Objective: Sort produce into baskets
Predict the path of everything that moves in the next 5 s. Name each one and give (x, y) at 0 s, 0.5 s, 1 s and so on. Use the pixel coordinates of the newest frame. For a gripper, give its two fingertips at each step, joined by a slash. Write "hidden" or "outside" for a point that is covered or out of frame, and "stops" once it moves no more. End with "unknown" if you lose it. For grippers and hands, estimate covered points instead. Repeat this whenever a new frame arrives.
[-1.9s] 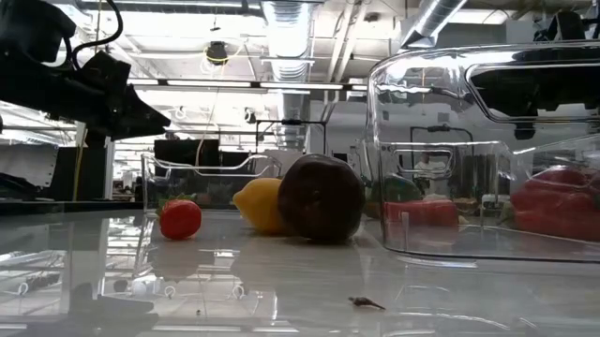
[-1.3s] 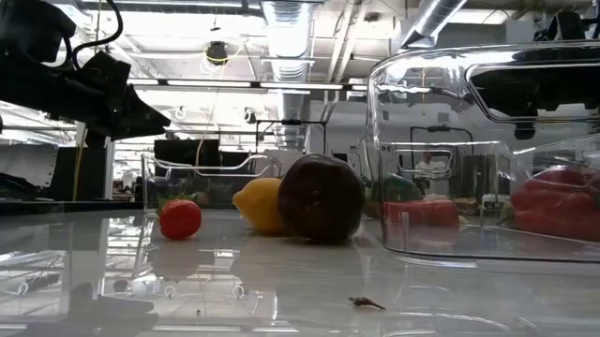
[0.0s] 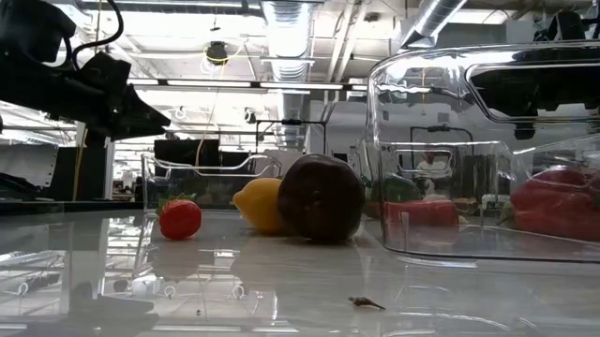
red strawberry: (179, 218) (179, 218) (179, 218) (179, 218) (179, 218) (179, 218) (179, 218) (179, 218) (182, 218) (185, 217) (197, 199)
robot's left gripper: (164, 131)/(169, 124) (164, 132)/(170, 123) (168, 126)/(172, 115) (167, 119)/(172, 108) (166, 73)/(155, 58) (185, 79)/(169, 60) (207, 126)/(174, 97) (237, 182)/(226, 171) (202, 202)/(172, 209) (197, 208)/(176, 210) (197, 233)/(182, 236)
robot's right gripper: (468, 87)/(465, 101) (468, 87)/(465, 101) (467, 86)/(465, 100) (467, 84)/(465, 101) (465, 86)/(463, 102) (457, 54)/(456, 74) (445, 49)/(441, 72) (433, 58)/(428, 81) (428, 68)/(424, 90) stops

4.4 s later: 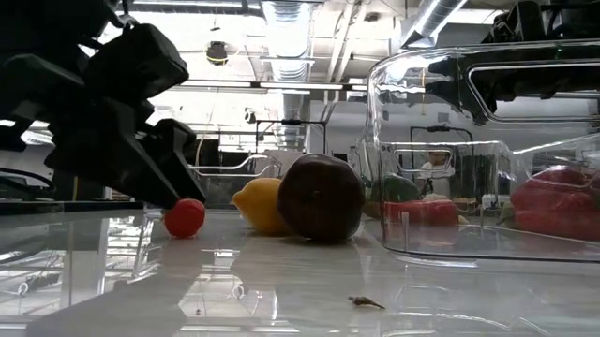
red strawberry: (185, 217) (192, 207) (209, 177) (240, 96) (224, 183) hidden hidden hidden hidden hidden hidden
red apple: hidden hidden hidden hidden hidden hidden hidden hidden (259, 146) (225, 108) (221, 188)
robot's left gripper: (201, 204)/(177, 207) (195, 224)/(178, 227) (204, 216)/(195, 217) (243, 100)/(245, 98) (218, 131)/(229, 130) (247, 141)/(251, 135) (294, 149)/(309, 151) (272, 194)/(287, 202) (271, 152)/(281, 157) (228, 101)/(244, 106) (246, 126)/(260, 119)

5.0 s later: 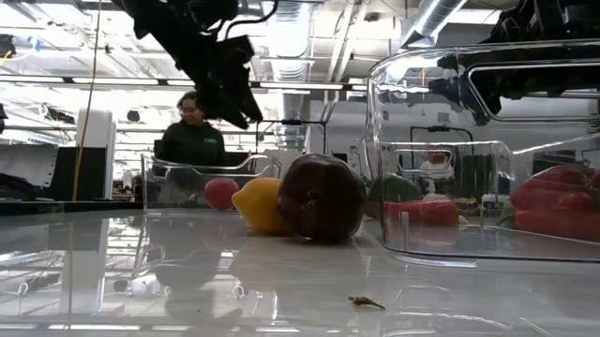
yellow lemon: hidden hidden hidden (240, 100) (217, 174) hidden hidden hidden hidden (241, 199) (241, 199)
yellow lemon: (268, 206) (259, 206) (250, 206) (248, 206) (248, 206) (248, 206) (254, 206) (264, 206) (274, 187) (271, 109) (215, 143)
robot's left gripper: (249, 128)/(261, 121) (275, 184)/(280, 184) (280, 202)/(283, 202) (249, 97)/(258, 100) (217, 111)/(231, 116) (257, 131)/(258, 123) (266, 159)/(254, 144) (256, 211)/(250, 222) (272, 192)/(273, 198) (257, 102)/(264, 106) (208, 121)/(220, 129)

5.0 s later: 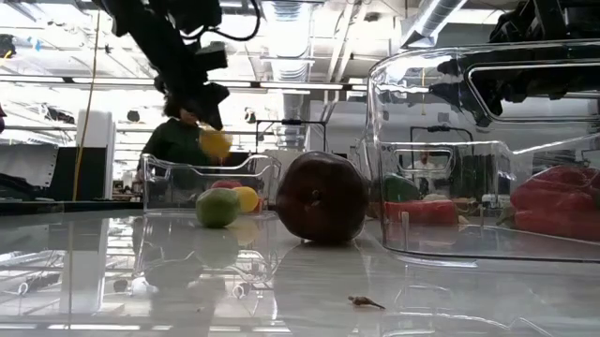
red apple: (225, 194) (212, 193) hidden hidden (207, 193) stops
yellow lemon: (215, 143) (168, 197) stops
green lime: (217, 207) (217, 207) (219, 206) (221, 180) (222, 115) (210, 166) (220, 198) stops
robot's left gripper: (208, 121)/(220, 129) (240, 127)/(236, 115) (232, 189)/(223, 189) (236, 204)/(229, 211) (229, 114)/(234, 121) (204, 115)/(216, 124) (233, 138)/(242, 136) (296, 159)/(296, 167) (318, 174)/(318, 179) (331, 191)/(333, 197) (330, 208)/(331, 213)

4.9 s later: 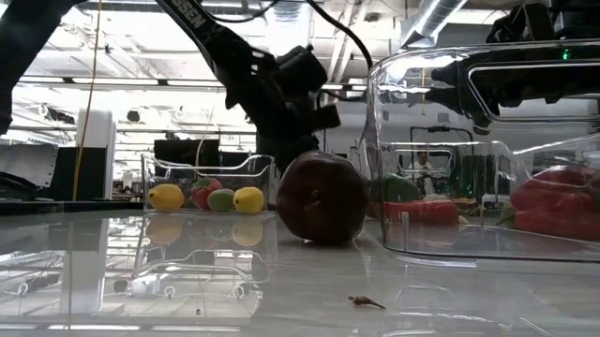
green lime: (222, 200) (222, 200) (222, 200) (222, 200) (223, 200) (223, 200) (223, 200) (223, 200) (223, 200) (231, 200) (236, 200)
green lime: hidden hidden (259, 111) (203, 184) (195, 199) (195, 199) (195, 199) (195, 199) (195, 199) (190, 199) (187, 199)
dark purple plum: (322, 198) (322, 198) (322, 198) (322, 198) (322, 198) (319, 192) (306, 165) (259, 103) (226, 138) (216, 167) (216, 188)
robot's left gripper: (332, 198)/(333, 203) (325, 201)/(325, 205) (252, 115)/(256, 119) (238, 130)/(248, 127) (296, 135)/(290, 126) (321, 187)/(313, 171) (323, 207)/(318, 204) (253, 101)/(259, 111) (215, 132)/(227, 144) (240, 104)/(250, 107) (243, 115)/(246, 104)
robot's right gripper: (430, 76)/(425, 97) (431, 77)/(425, 98) (432, 75)/(426, 97) (432, 75)/(426, 97) (432, 75)/(426, 97) (432, 75)/(426, 97) (432, 75)/(426, 98) (432, 75)/(426, 97) (432, 76)/(426, 98) (424, 84)/(424, 104) (423, 157)/(439, 158)

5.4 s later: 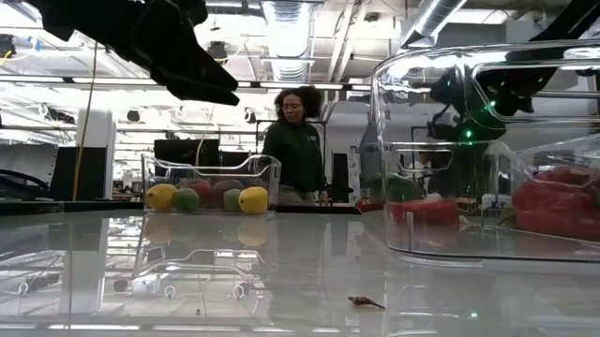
brown sweet potato: hidden hidden hidden hidden hidden hidden hidden (447, 190) (463, 204) (470, 212) (470, 212)
robot's left gripper: (238, 102)/(238, 89) (255, 57)/(258, 33) (262, 27)/(269, 1) (260, 32)/(266, 8) (252, 52)/(254, 36) (253, 50)/(253, 38) (254, 47)/(256, 33) (253, 49)/(257, 30) (251, 43)/(254, 13) (244, 50)/(242, 25) (240, 51)/(232, 22)
robot's right gripper: (426, 193)/(442, 192) (432, 207)/(441, 206) (431, 199)/(433, 199) (423, 181)/(436, 180) (432, 205)/(444, 199) (445, 217)/(452, 209) (438, 182)/(442, 179) (408, 77)/(409, 87) (458, 88)/(453, 98) (531, 120)/(523, 119) (573, 149)/(553, 151)

